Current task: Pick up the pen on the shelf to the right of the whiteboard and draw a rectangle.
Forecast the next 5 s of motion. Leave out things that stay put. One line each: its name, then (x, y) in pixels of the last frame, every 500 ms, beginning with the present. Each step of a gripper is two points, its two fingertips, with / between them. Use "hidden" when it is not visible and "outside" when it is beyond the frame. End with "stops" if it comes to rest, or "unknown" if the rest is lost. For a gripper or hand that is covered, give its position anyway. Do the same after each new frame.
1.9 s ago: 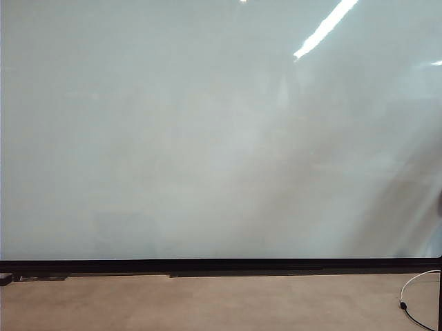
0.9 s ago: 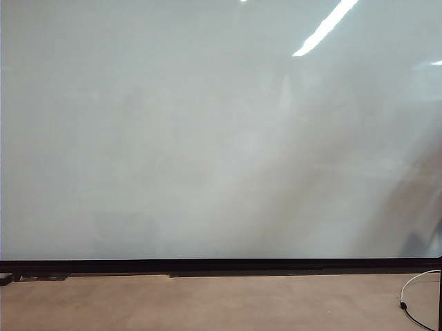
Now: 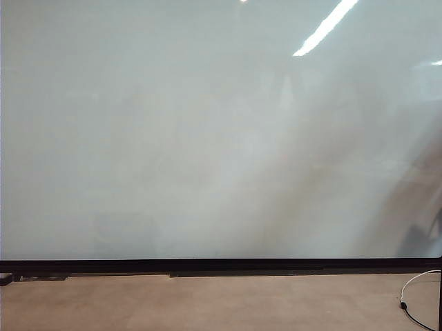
robot's right gripper: outside outside outside outside outside outside outside outside outside outside (412, 75)/(418, 74)

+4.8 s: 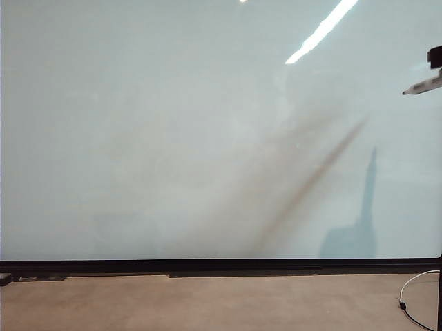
white marker pen: (436, 83) (379, 101) (311, 134) (269, 150) (266, 152) (269, 153) (271, 148) (272, 131) (271, 123) (272, 116) (272, 111)
robot's right gripper: outside (387, 83)/(391, 81) (312, 123)/(316, 121) (270, 142)/(272, 139) (267, 148)/(269, 145) (272, 148)/(274, 145) (272, 141)/(274, 138) (271, 121)/(274, 118) (274, 117)/(276, 114) (275, 111)/(277, 108) (275, 103)/(277, 100)

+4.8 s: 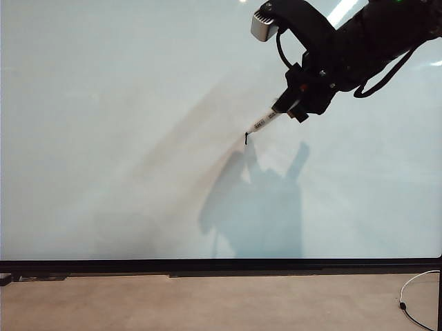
white marker pen: (272, 114) (272, 105) (271, 93) (270, 81) (271, 77) (267, 72) (276, 63) (279, 84) stops
robot's right gripper: (275, 107)/(277, 104) (275, 95)/(277, 92) (275, 86)/(277, 83) (274, 78)/(277, 75) (275, 69)/(277, 66) (271, 63)/(273, 60) (280, 53)/(283, 51) (285, 74)/(288, 74) (281, 72)/(285, 71) (282, 74)/(285, 73) (282, 77)/(286, 77)

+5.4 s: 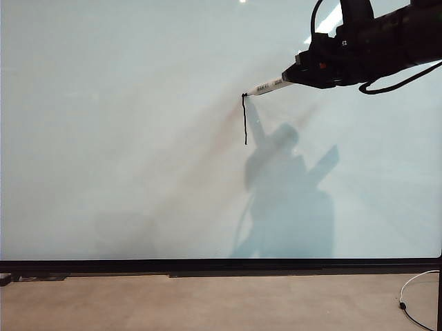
white marker pen: (278, 83) (286, 82) (299, 84) (311, 83) (323, 78) (310, 91) (291, 111) (279, 133) (278, 134) (278, 135) (290, 133)
robot's right gripper: (287, 76)/(290, 76) (298, 75)/(301, 75) (301, 76)/(304, 76) (322, 79)/(325, 78) (331, 70)/(334, 70) (331, 72)/(335, 72) (298, 114)/(301, 114) (285, 127)/(289, 127) (283, 129)/(286, 129) (285, 130)/(289, 129) (297, 126)/(300, 126)

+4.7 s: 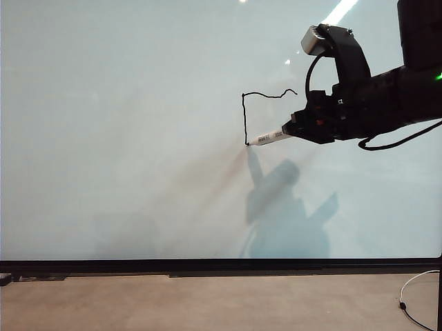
white marker pen: (278, 135) (297, 132) (311, 131) (316, 130) (318, 131) (324, 129) (330, 128) (336, 131) (329, 126) (325, 122) (328, 121)
robot's right gripper: (286, 129)/(290, 129) (304, 126)/(307, 126) (317, 126)/(321, 125) (323, 123)/(327, 123) (325, 124)/(328, 123) (328, 125)/(332, 125) (337, 122)/(341, 121) (338, 125)/(342, 124) (342, 122)/(345, 120) (328, 116)/(330, 113) (330, 112)/(332, 109)

